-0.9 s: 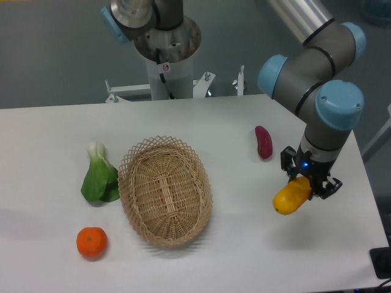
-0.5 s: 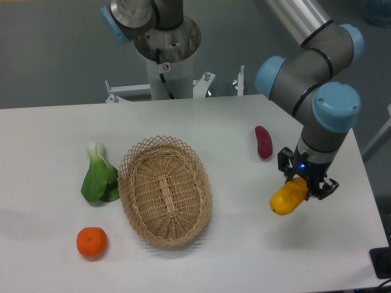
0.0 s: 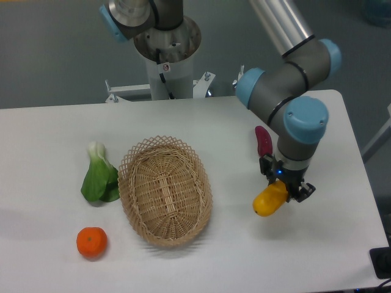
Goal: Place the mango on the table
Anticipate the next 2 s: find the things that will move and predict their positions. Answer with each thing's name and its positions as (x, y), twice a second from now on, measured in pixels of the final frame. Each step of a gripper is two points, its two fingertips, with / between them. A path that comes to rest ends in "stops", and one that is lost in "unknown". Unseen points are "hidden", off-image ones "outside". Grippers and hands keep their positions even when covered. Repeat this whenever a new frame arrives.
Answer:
yellow mango: (271, 198) (260, 209) (261, 215) stops
gripper: (286, 196)/(275, 187) (276, 207)/(263, 197) (276, 215)/(257, 202) (284, 219)/(256, 200) (303, 217)/(271, 198)

